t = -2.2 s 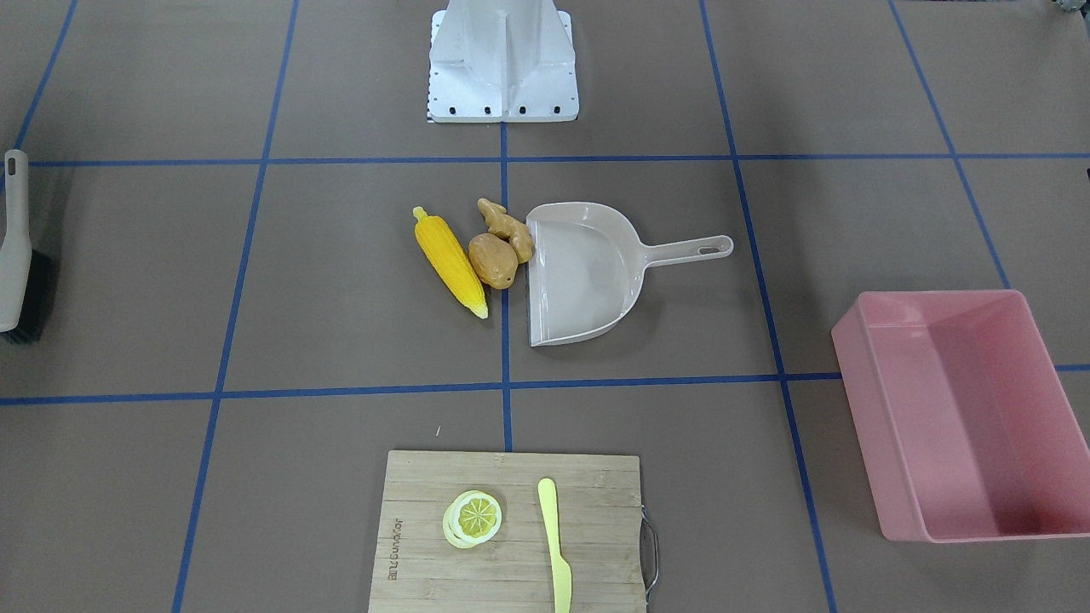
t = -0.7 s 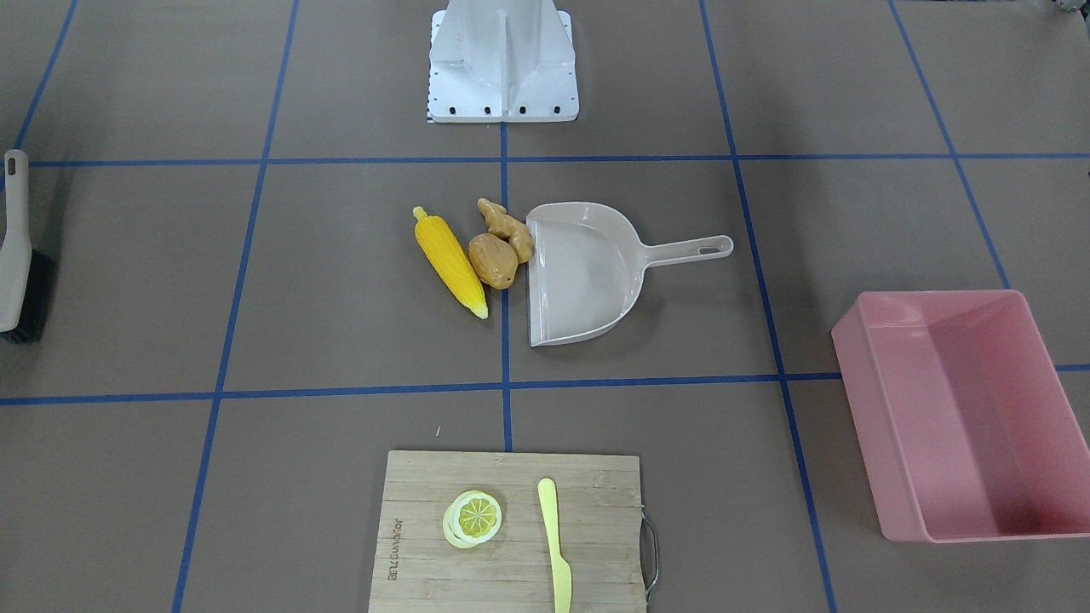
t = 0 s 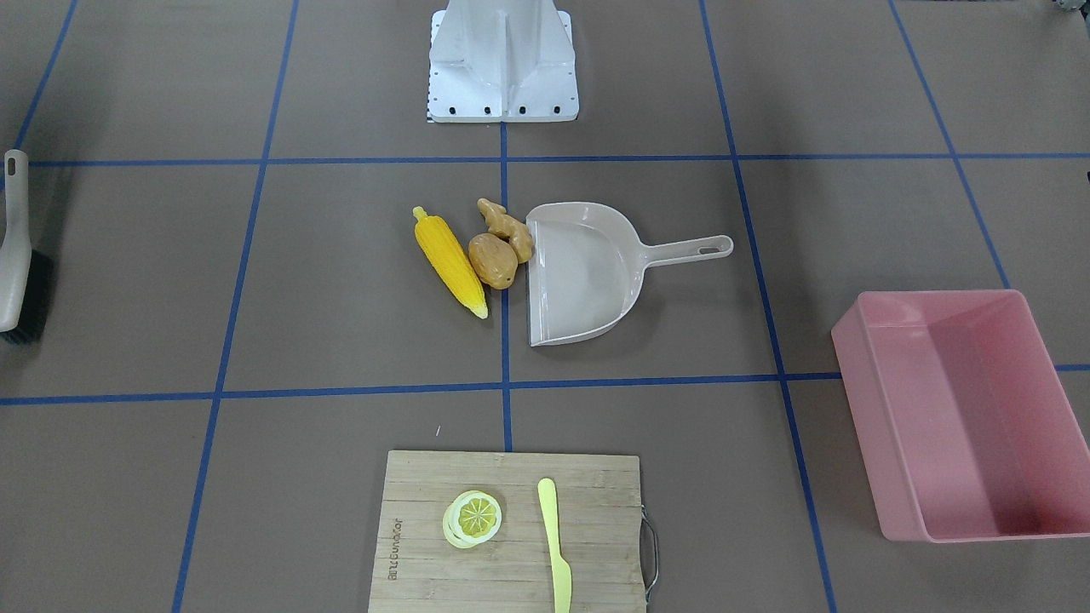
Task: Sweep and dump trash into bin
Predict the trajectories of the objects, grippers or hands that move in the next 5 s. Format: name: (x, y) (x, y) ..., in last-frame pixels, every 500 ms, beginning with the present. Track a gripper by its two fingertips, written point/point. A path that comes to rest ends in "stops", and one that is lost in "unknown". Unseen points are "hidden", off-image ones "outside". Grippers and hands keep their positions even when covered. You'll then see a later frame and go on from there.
white brush with black bristles: (20, 259) (20, 259) (20, 259) (20, 259) (20, 259) (20, 259) (25, 257) (34, 253) (65, 248) (140, 240) (221, 224)
robot's left gripper: outside/(1086, 178) outside/(1067, 182) (1021, 242)/(957, 207) (889, 257)/(835, 203) (719, 242)/(688, 182) (683, 248)/(658, 190) (687, 243)/(673, 187) (694, 246)/(684, 191) (687, 265)/(674, 211) (664, 278)/(650, 225) (660, 282)/(647, 230)
robot's right gripper: outside (24, 212)/outside (37, 185)/outside (42, 186)/outside (53, 184)/outside (55, 187)/(5, 189) (43, 190)/(25, 190) (48, 186)/(30, 187) (75, 178)/(58, 180) (143, 172)/(126, 174) (241, 151)/(225, 151)

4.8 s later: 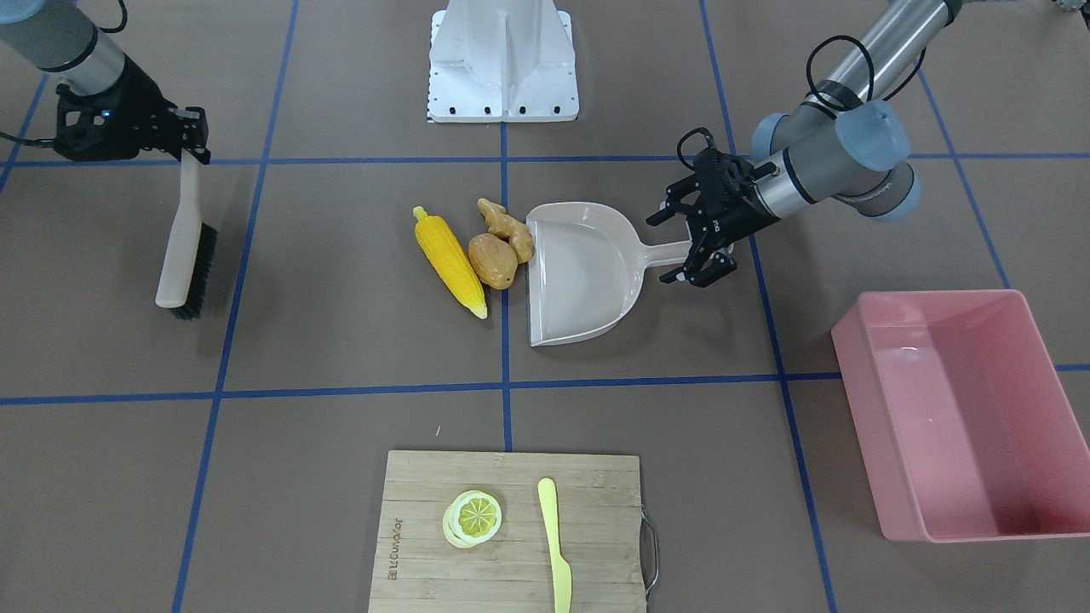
white brush with black bristles: (186, 235) (276, 206) (363, 179) (403, 187) (434, 193) (465, 200) (495, 203) (526, 206) (531, 216) (519, 229) (422, 250)
yellow corn cob: (450, 262) (450, 262) (450, 262) (451, 262) (473, 265) (496, 267) (523, 271) (552, 276) (564, 278) stops
brown potato: (492, 261) (492, 261) (492, 261) (492, 261) (511, 272) (531, 284) (558, 285) (587, 285) (600, 285) stops
ginger root: (508, 228) (508, 228) (507, 228) (506, 228) (517, 228) (529, 228) (554, 229) (583, 230) stops
robot's right gripper: (206, 164)/(190, 165) (305, 131)/(289, 131) (379, 115)/(362, 114) (413, 126)/(397, 125) (448, 134)/(432, 134) (472, 137)/(456, 138) (501, 141)/(485, 141) (531, 143)/(515, 144) (547, 147)/(530, 148) (538, 155)/(521, 155) (448, 164)/(429, 164)

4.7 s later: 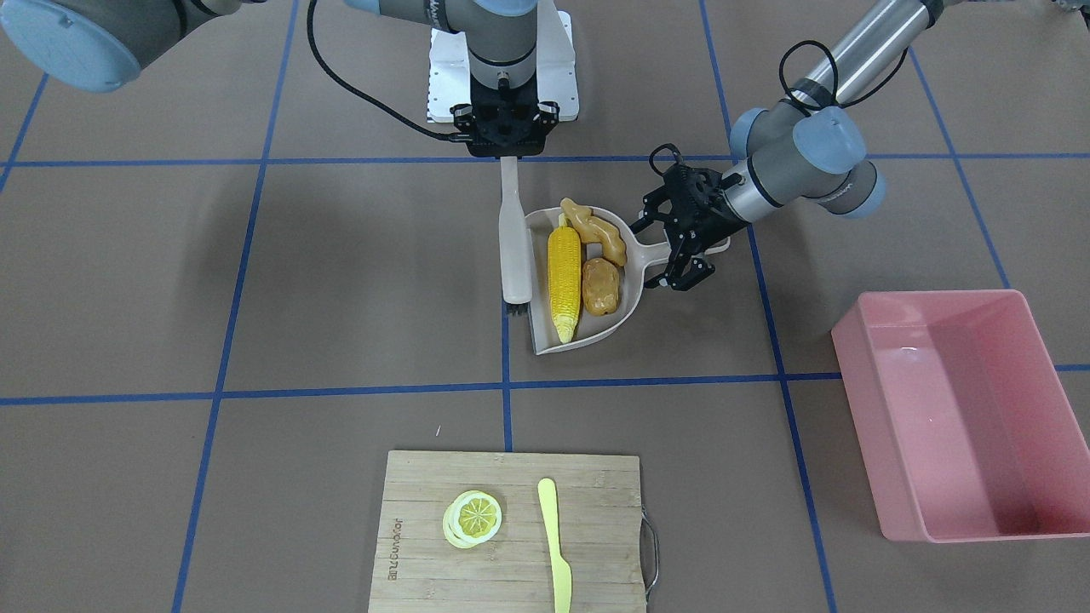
white brush with black bristles: (514, 233) (375, 258) (240, 281) (155, 282) (69, 284) (32, 280) (25, 272) (19, 265) stops
white dustpan: (594, 276) (590, 275) (586, 276) (591, 293) (596, 311) (622, 347) (661, 394) (708, 430) (807, 403) (891, 376) (922, 350)
yellow corn cob: (564, 278) (559, 277) (556, 278) (565, 299) (574, 320) (605, 359) (652, 410) (705, 450) (803, 425) (890, 407) (937, 416)
brown potato: (601, 286) (597, 284) (593, 284) (604, 302) (614, 320) (645, 350) (688, 389) (737, 418) (824, 387) (892, 363) hidden
ginger root: (594, 230) (588, 229) (583, 230) (585, 247) (588, 265) (604, 299) (627, 342) (660, 377) (750, 355) (821, 337) hidden
robot's left gripper: (644, 286)/(628, 236) (642, 285)/(627, 238) (634, 276)/(625, 249) (630, 271)/(624, 253) (643, 289)/(634, 272) (671, 323)/(656, 307) (711, 355)/(688, 342) (737, 380)/(711, 368) (782, 365)/(755, 355) (883, 310)/(861, 303) (924, 272)/(914, 267)
robot's right gripper: (520, 159)/(502, 160) (407, 173)/(388, 173) (265, 198)/(244, 198) (151, 204)/(131, 203) (89, 200)/(70, 200) (53, 213)/(35, 214) (47, 209)/(30, 210) (47, 195)/(30, 196) (45, 192)/(28, 193) (45, 194)/(28, 194) (52, 194)/(19, 196)

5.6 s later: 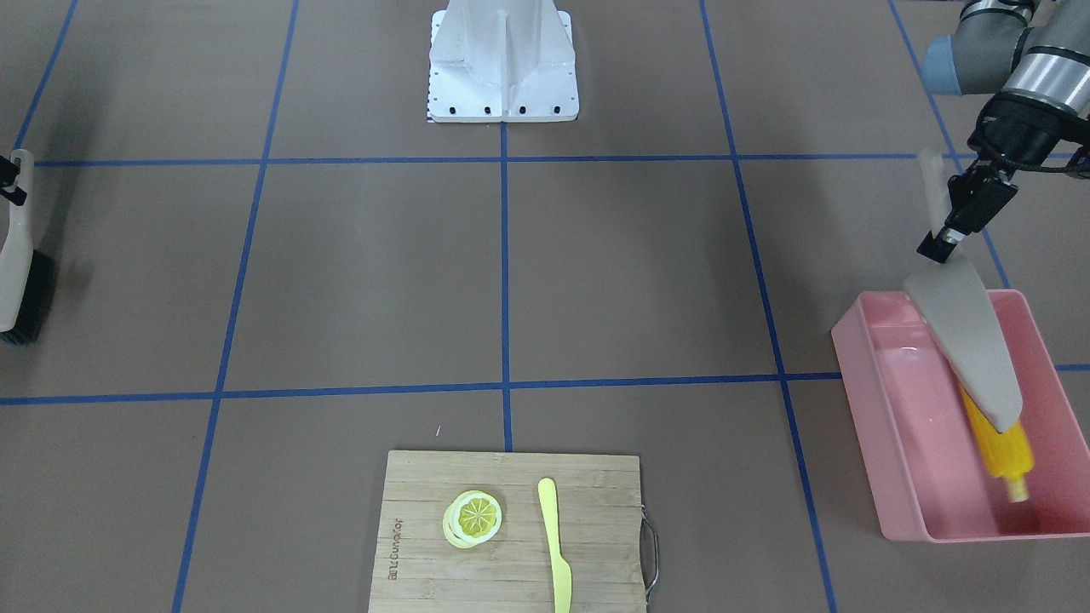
white dustpan: (962, 317) (952, 315) (941, 313) (909, 306) (876, 299) (810, 297) (722, 299) (664, 285) (636, 271) (620, 263) (606, 255)
robot's left gripper: (924, 258)/(932, 261) (909, 254)/(922, 260) (905, 253)/(917, 258) (891, 242)/(891, 241) (883, 238)/(868, 226) (861, 255)/(839, 239) (788, 279)/(771, 261) (712, 264)/(701, 244) (691, 267)/(680, 248) (668, 264)/(663, 245) (655, 263)/(653, 244)
robot's right gripper: (29, 203)/outside outside outside outside outside outside outside outside outside outside outside

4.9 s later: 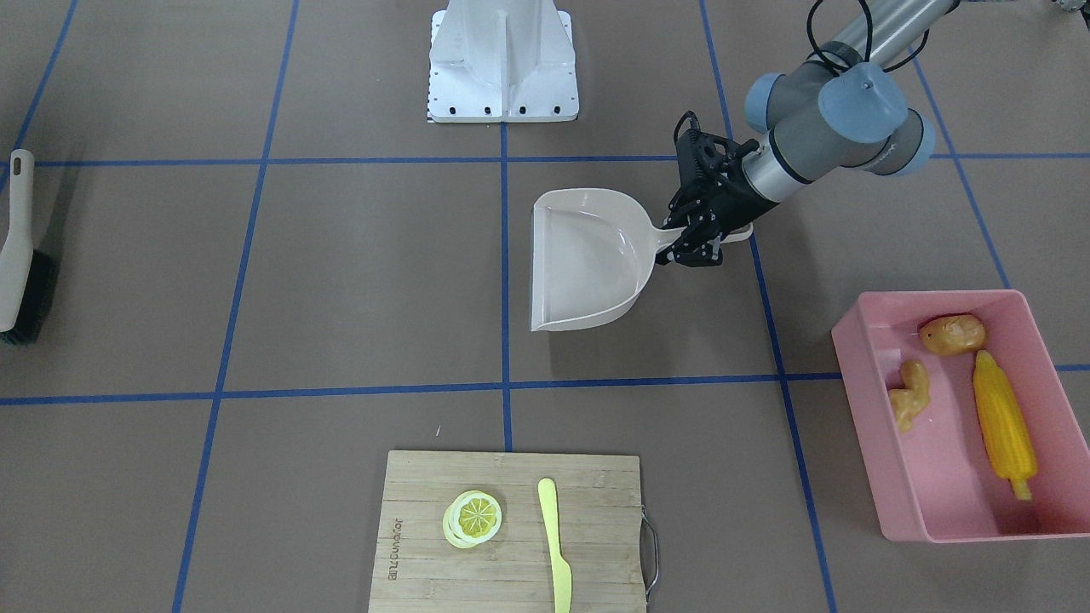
white dustpan: (606, 255) (600, 254) (596, 255) (592, 257) (588, 259) (586, 264) (584, 270) (582, 275) stops
robot's left gripper: (656, 263)/(654, 245) (649, 256)/(646, 237) (646, 262)/(642, 243) (641, 267)/(639, 248) (635, 266)/(633, 247) (635, 267)/(633, 248) (631, 272)/(629, 253) (628, 278)/(626, 259) (630, 282)/(627, 261) (633, 285)/(628, 256) (652, 272)/(643, 221)

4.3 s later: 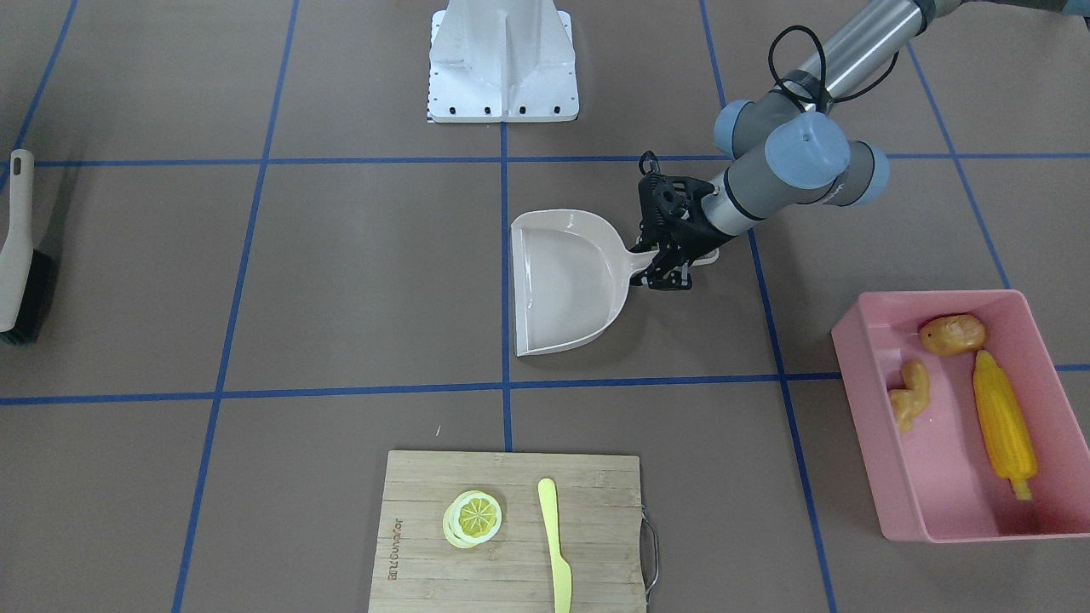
robot's left gripper: (631, 284)/(628, 261) (637, 283)/(631, 242) (681, 270)/(667, 217) (803, 319)/(760, 270) (945, 325)/(879, 283) outside/(1044, 235) outside outside outside stops

